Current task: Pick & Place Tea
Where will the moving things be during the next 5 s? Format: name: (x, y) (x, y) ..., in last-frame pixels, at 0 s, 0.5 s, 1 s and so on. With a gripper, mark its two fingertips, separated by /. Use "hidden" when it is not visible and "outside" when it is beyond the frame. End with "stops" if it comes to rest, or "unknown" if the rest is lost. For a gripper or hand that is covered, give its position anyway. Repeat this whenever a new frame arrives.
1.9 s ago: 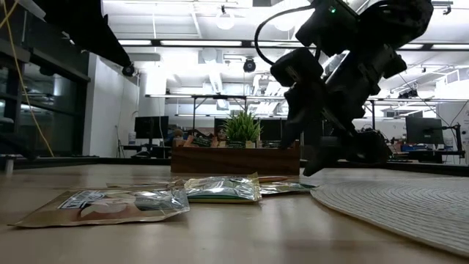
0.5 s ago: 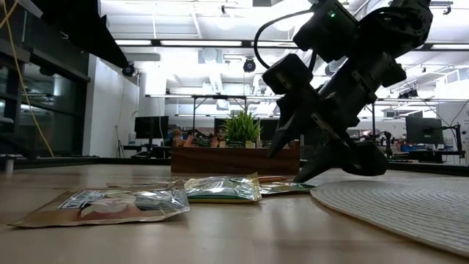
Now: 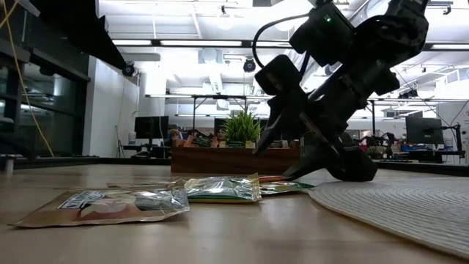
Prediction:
red tea packet: (264, 179) (259, 175) (246, 126) (236, 86) hidden hidden hidden hidden hidden hidden (207, 92)
robot's left gripper: (125, 68)/(122, 64) (124, 68)/(121, 64) (125, 67)/(122, 63) (170, 41)/(171, 35) (220, 2)/outside outside outside outside outside (224, 14)/(224, 14) (210, 88)/(210, 88)
robot's right gripper: (258, 169)/(282, 193) (275, 187)/(276, 188) (260, 147)/(260, 147) (253, 67)/(253, 67) (278, 0)/(278, 0) outside outside outside outside outside outside

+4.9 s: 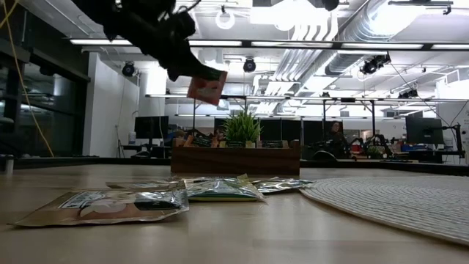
red tea packet: (207, 86) (205, 118) (202, 141) (202, 147) stops
robot's left gripper: (209, 77)/(209, 77) (212, 113)/(212, 113) (207, 129)/(207, 129) (204, 132)/(206, 129) (203, 106)/(203, 104) (188, 105)/(188, 105) (165, 95)/(164, 95) (154, 84)/(154, 84) (179, 102)/(179, 102) (171, 95)/(171, 95) (192, 110)/(192, 110)
robot's right gripper: outside outside outside outside (278, 15)/(282, 29) (275, 63)/(277, 74) (268, 85)/(269, 104) (243, 113)/(247, 132) (242, 127)/(247, 141) (247, 130)/(249, 142) (253, 127)/(253, 140)

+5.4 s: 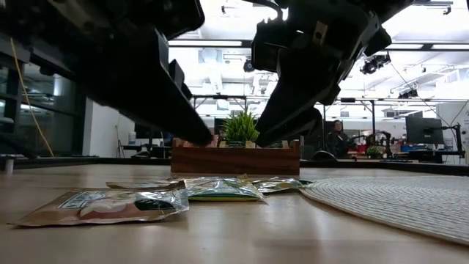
green foil tea packet: (219, 189) (219, 189) (216, 185) (217, 182) (228, 183) (228, 183) (228, 183) (229, 185) (231, 187) (231, 184) (230, 144)
peach-colored tea packet: (110, 206) (97, 208) (103, 206) (109, 205) stops
robot's left gripper: (206, 141)/(206, 141) (199, 185)/(199, 185) (182, 197)/(182, 197) (182, 209)/(182, 209) (188, 217)/(188, 217) (189, 217)/(189, 217) (191, 215)/(191, 215) (192, 214)/(192, 214) (192, 214)/(192, 214) (193, 198)/(193, 198) (183, 84)/(183, 84)
robot's right gripper: (258, 130)/(258, 143) (262, 134)/(261, 147) (258, 127)/(259, 143) (232, 150)/(244, 166) (246, 166)/(259, 180) (247, 164)/(261, 179) (239, 158)/(253, 174) (234, 167)/(248, 183) (237, 178)/(243, 186) (239, 181)/(239, 181) (231, 169)/(231, 169)

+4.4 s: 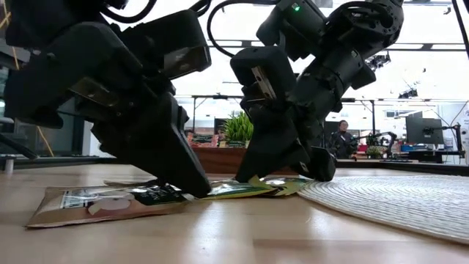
green foil tea packet: (232, 189) (230, 149) (228, 110) (230, 101) (234, 114) (237, 126) (238, 138) (237, 147) stops
green foil tea packet: (275, 186) (271, 186) (266, 186) stops
robot's left gripper: (197, 204)/(197, 204) (192, 87)/(192, 86) (139, 110)/(139, 110) (127, 106)/(127, 106) (128, 80)/(128, 80) (127, 66)/(127, 66) (126, 66)/(126, 66) (125, 68)/(125, 68) (124, 73)/(124, 73) (125, 99)/(125, 99) (143, 99)/(143, 99)
robot's right gripper: (240, 182)/(240, 182) (233, 175)/(234, 175) (224, 98)/(224, 98) (241, 66)/(241, 66) (237, 93)/(237, 93) (241, 106)/(241, 106) (239, 122)/(239, 122) (238, 123)/(240, 124) (238, 95)/(243, 103) (284, 117)/(284, 117) (313, 163)/(313, 163)

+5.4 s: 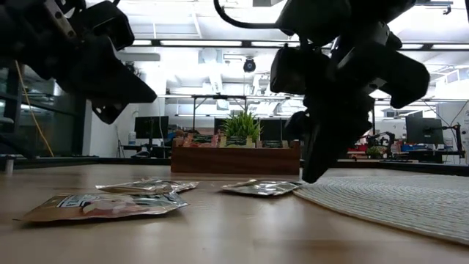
green foil tea packet: (262, 188) (259, 188) (240, 185) (225, 179) (216, 177) (208, 176) (205, 176) (204, 175) (206, 134) (208, 93) (216, 50)
robot's left gripper: (153, 97)/(153, 97) (157, 104)/(157, 104) (156, 104)/(156, 104) (158, 116)/(158, 113) (149, 149)/(158, 131) (161, 175)/(179, 154) (183, 187)/(203, 167) (191, 185)/(193, 184) (198, 164)/(198, 164) (202, 88)/(202, 88) (209, 44)/(209, 44)
robot's right gripper: (306, 180)/(306, 180) (269, 162)/(269, 162) (281, 200)/(281, 200) (250, 186)/(250, 186) (229, 194)/(229, 194) (226, 192)/(226, 192) (225, 192)/(225, 192) (225, 192)/(225, 192) (222, 131)/(222, 131) (233, 28)/(233, 28) (234, 2)/(238, 15)

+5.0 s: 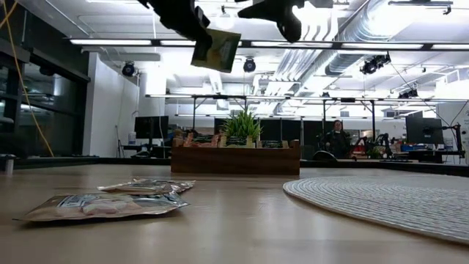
robot's left gripper: (209, 44)/(209, 44) (213, 43)/(213, 43) (216, 38)/(216, 38) (206, 46)/(206, 46) (210, 41)/(210, 41) (210, 41)/(210, 41) (207, 42)/(207, 42) (191, 37)/(191, 37) outside outside outside
robot's right gripper: (234, 2)/(238, 15) (225, 9)/(230, 25) (222, 28)/(226, 38) (220, 18)/(223, 29) (227, 37)/(231, 49) (226, 46)/(227, 47) (227, 50)/(227, 50) (225, 45)/(225, 46) outside outside outside

